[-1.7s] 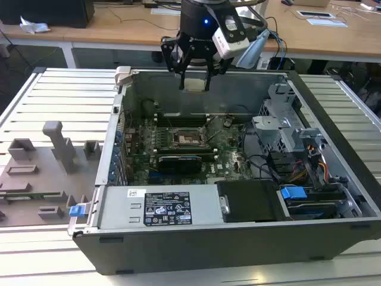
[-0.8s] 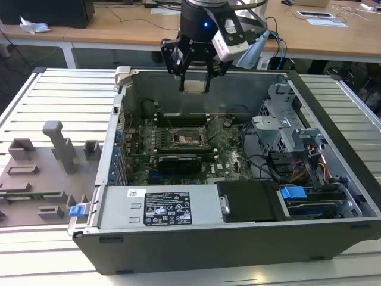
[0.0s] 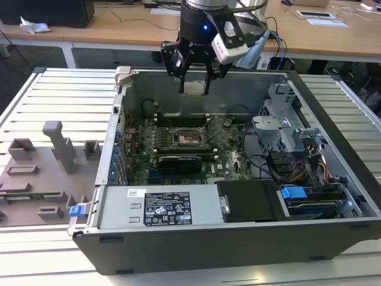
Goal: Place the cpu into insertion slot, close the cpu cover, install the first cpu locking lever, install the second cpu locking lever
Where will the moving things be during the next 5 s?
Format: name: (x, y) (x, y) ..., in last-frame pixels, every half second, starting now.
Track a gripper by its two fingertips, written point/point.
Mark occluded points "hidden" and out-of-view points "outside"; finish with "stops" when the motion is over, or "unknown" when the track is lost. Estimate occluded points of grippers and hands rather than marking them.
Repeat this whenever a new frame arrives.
silver CPU chip: (194, 88) (194, 89) (194, 90) (194, 91) (194, 92) (194, 93) (194, 94) (193, 95) (193, 96) stops
gripper: (204, 92)/(183, 92) (204, 93)/(183, 93) (204, 94)/(183, 93) (204, 95)/(183, 94) (204, 96)/(183, 95) (204, 97)/(183, 96) (203, 98)/(183, 97) (203, 99)/(183, 98) (203, 100)/(183, 99) stops

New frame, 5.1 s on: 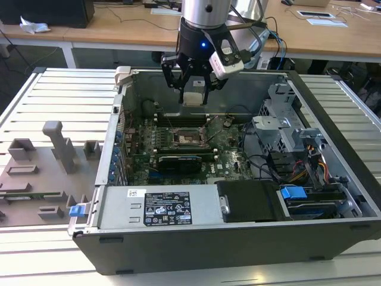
silver CPU chip: (193, 99) (193, 100) (193, 101) (192, 103) (192, 105) (192, 106) (192, 108) (192, 110) (192, 112) (192, 113) (191, 116)
gripper: (203, 103)/(183, 102) (203, 103)/(183, 103) (203, 105)/(183, 104) (202, 106)/(183, 106) (202, 108)/(183, 108) (202, 110)/(182, 109) (202, 111)/(182, 111) (201, 113)/(182, 113) (201, 115)/(182, 114) (201, 116)/(182, 116) (201, 118)/(182, 117)

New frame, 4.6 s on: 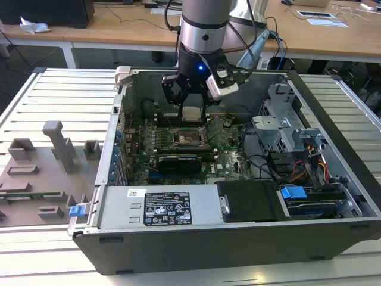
silver CPU chip: (192, 114) (191, 116) (191, 118) (191, 120) (191, 122) stops
gripper: (201, 117)/(182, 116) (201, 118)/(182, 118) (200, 121)/(182, 121) (200, 124)/(182, 124) (200, 127)/(182, 127) (200, 126)/(182, 126) (200, 127)/(182, 126) (200, 128)/(182, 125) (200, 129)/(182, 125) stops

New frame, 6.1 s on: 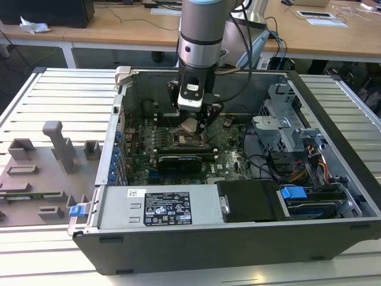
gripper: (199, 132)/(184, 124) (198, 133)/(185, 124) (197, 134)/(186, 123) (197, 134)/(186, 123) (196, 135)/(187, 123) (196, 136)/(188, 124) (195, 136)/(188, 125) stops

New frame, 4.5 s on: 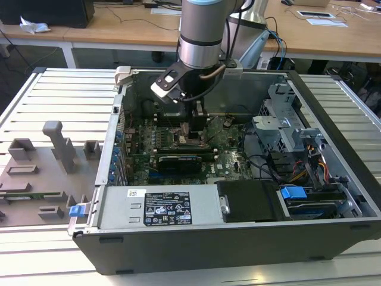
gripper: (193, 138)/(190, 125) (193, 138)/(190, 125) (195, 138)/(192, 125) (195, 138)/(193, 125) (194, 138)/(192, 126) (193, 139)/(191, 127) (193, 140)/(191, 128) (193, 141)/(190, 129) (193, 142)/(190, 130) (193, 144)/(190, 132) (193, 146)/(190, 133)

